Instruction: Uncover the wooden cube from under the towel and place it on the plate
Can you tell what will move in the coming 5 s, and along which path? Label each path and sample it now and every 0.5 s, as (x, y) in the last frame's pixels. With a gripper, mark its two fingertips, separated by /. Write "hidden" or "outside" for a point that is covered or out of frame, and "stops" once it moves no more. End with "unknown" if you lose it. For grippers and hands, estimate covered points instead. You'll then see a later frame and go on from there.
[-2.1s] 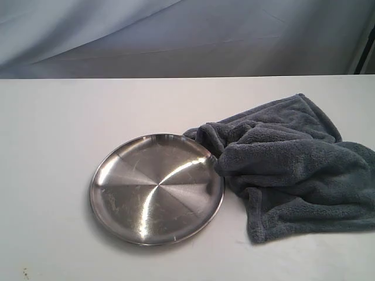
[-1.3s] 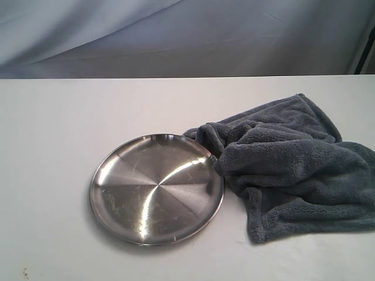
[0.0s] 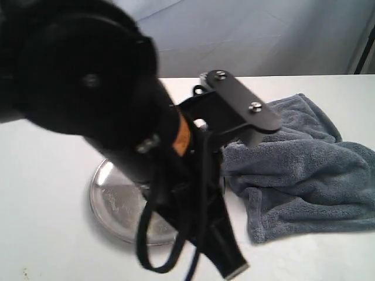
grey towel: (295, 167) (295, 167) (295, 167) (295, 167) (295, 167) (295, 167) (295, 167) (295, 167) (295, 167) (295, 161) (292, 145)
robot's left gripper: (204, 216)/(204, 216) (337, 168)/(337, 168) (332, 109)/(332, 109) (243, 133)/(243, 133) (222, 208)/(222, 208) (274, 215)/(308, 227) (247, 202)/(283, 209) (249, 215)/(283, 221) (264, 218)/(267, 218) (285, 185)/(285, 185) (333, 82)/(334, 82)

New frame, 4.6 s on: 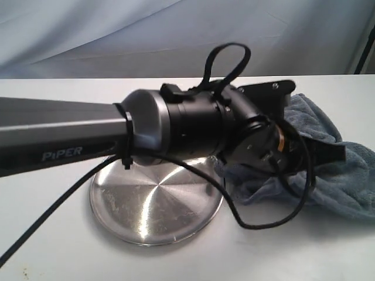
grey towel: (295, 158) (291, 142) (287, 126) (287, 131) (288, 142) (288, 142) (288, 142) (288, 142) (288, 142) (288, 138) (287, 127)
robot's left gripper: (297, 165)/(298, 165) (333, 63)/(334, 63) outside (245, 42)/(250, 44) (232, 36)/(270, 46) (268, 132)/(271, 134) (261, 131)/(277, 143) (260, 127)/(292, 155) (262, 136)/(279, 153) (281, 112)/(282, 113) (297, 71)/(298, 72)

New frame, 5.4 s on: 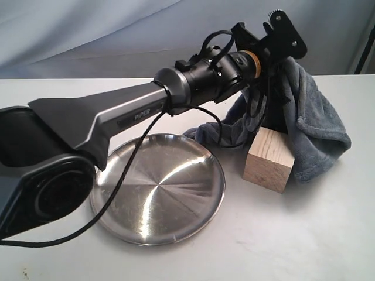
grey towel: (284, 119) (284, 129) (284, 128) (284, 128) (284, 128) (284, 128) (284, 129) (285, 131) (286, 134) stops
robot's left gripper: (280, 63)/(281, 64) (261, 86)/(273, 102) (238, 70)/(268, 91) (253, 88)/(300, 106) (282, 134)/(335, 151) (291, 143)/(344, 160) (301, 143)/(339, 155) (334, 136)/(335, 137) (348, 158)/(356, 159) (333, 141)/outside (311, 111)/(373, 133)

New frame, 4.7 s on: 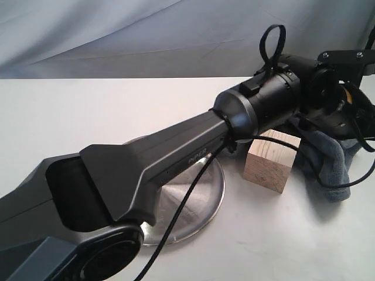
robot's left gripper: (338, 128)/outside (271, 98)/(326, 123) (225, 97)/(275, 109) (233, 122)/(277, 137) (244, 124)/(272, 134) (259, 118)/(262, 119) (247, 85)/(248, 86) (230, 94)/(262, 109) (226, 96)/(273, 111) (257, 117)/(315, 132) (251, 134)/(304, 149)

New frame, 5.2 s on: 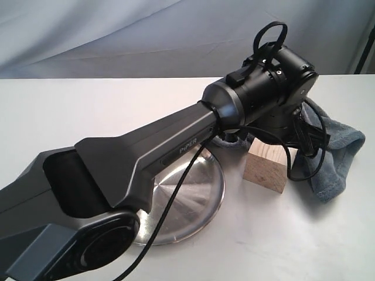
wooden cube: (271, 160) (271, 160) (271, 160) (272, 160) (275, 152) (277, 135) (270, 121) (248, 121) (218, 124) (179, 136) (166, 153)
robot's left gripper: (249, 138)/(302, 155) (249, 153)/(300, 171) (249, 166)/(294, 183) (251, 167)/(291, 183) (253, 156)/(294, 171) (254, 140)/(298, 155) (255, 119)/(300, 134) (238, 126)/(282, 145) (190, 132)/(234, 151) (153, 140)/(197, 155) (148, 164)/(190, 179)

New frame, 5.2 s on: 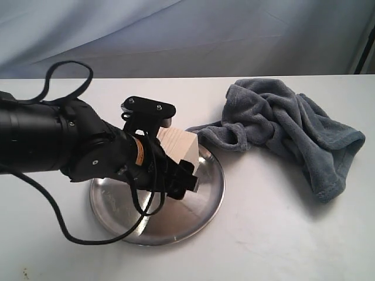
wooden cube: (168, 160) (156, 172) (159, 177) stops
robot's left gripper: (152, 172)/(192, 187) (142, 181)/(180, 195) (147, 184)/(184, 199) (129, 189)/(174, 207) (132, 165)/(179, 183) (142, 129)/(166, 137) (169, 206)/(169, 207) (56, 198)/(56, 198) outside outside outside

